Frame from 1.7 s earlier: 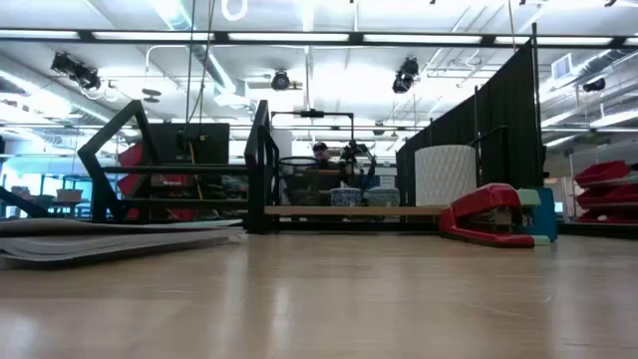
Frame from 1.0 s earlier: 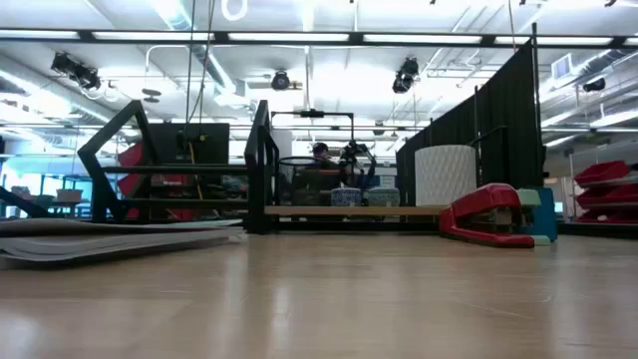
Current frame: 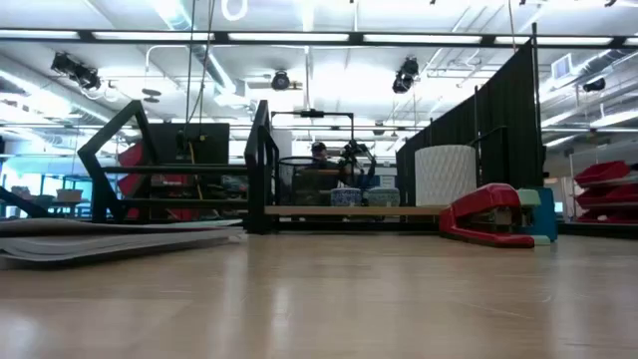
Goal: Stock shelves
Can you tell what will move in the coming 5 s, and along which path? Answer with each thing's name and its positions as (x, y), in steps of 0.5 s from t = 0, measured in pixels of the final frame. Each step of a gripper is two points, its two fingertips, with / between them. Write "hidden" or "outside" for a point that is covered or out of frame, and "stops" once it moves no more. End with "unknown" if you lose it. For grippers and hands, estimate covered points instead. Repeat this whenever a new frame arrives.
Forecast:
light pink patterned tin: hidden hidden hidden (355, 130) (348, 153) (341, 176) (335, 195) stops
right gripper: outside outside outside (337, 123)/(353, 126) (331, 147)/(346, 147) (325, 170)/(340, 169) (322, 171)/(333, 166) (366, 80)/(360, 68) (528, 25)/(523, 13) (594, 47)/(583, 30) outside

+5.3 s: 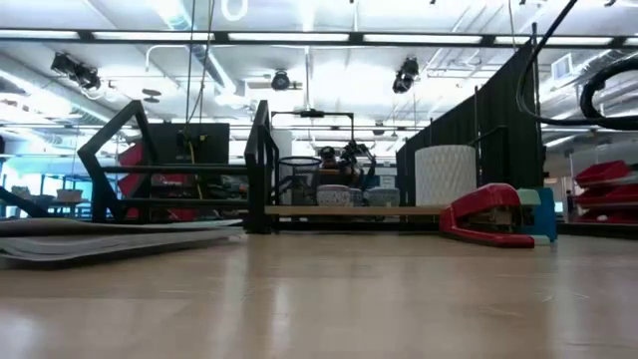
mauve patterned tin: hidden hidden hidden (391, 177) (380, 192) stops
right gripper: outside outside outside (389, 182)/(396, 177) (380, 184)/(387, 179) (420, 127)/(433, 117) outside outside outside outside outside

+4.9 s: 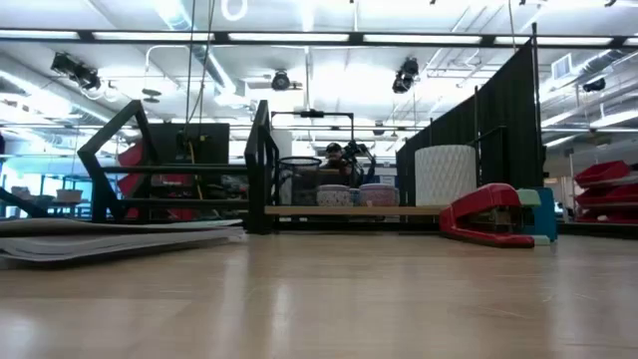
orange patterned tin: hidden hidden hidden hidden hidden hidden hidden (556, 109) (446, 151) (414, 195) (414, 195)
right gripper: outside outside outside outside outside outside outside outside (435, 147)/(445, 144) (399, 180)/(406, 177) (390, 146)/(398, 141)

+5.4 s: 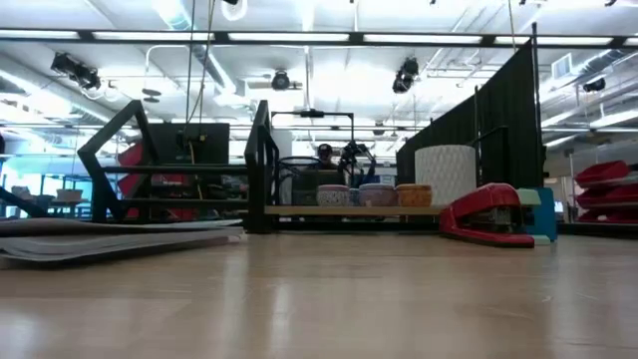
grey patterned tin: hidden hidden hidden hidden (636, 226) (636, 228) (603, 175) (502, 135) (456, 149) (457, 164) (453, 170)
right gripper: outside outside outside outside outside (636, 221)/(629, 211) (620, 172)/(593, 160) (508, 137)/(499, 129) (448, 154)/(459, 148) (449, 169)/(459, 163) (444, 175)/(454, 168)

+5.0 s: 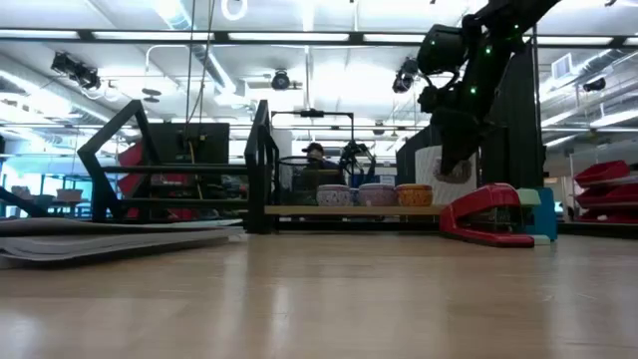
grey patterned tin: (453, 170) (452, 169) (452, 169) (454, 165) (457, 195) stops
left gripper: outside outside outside outside outside outside outside (106, 114)/(177, 130) (38, 206)/(84, 215) (21, 234)/(49, 232) (40, 234)/(70, 233)
right gripper: (444, 175)/(454, 168) (443, 174)/(453, 167) (442, 174)/(453, 167) (451, 170)/(449, 160) (464, 199)/(452, 190) (450, 176)/(442, 161) (398, 81)/(388, 70) (312, 93)/(303, 79) (233, 203)/(221, 188) (208, 248)/(188, 233) (209, 248)/(198, 236)

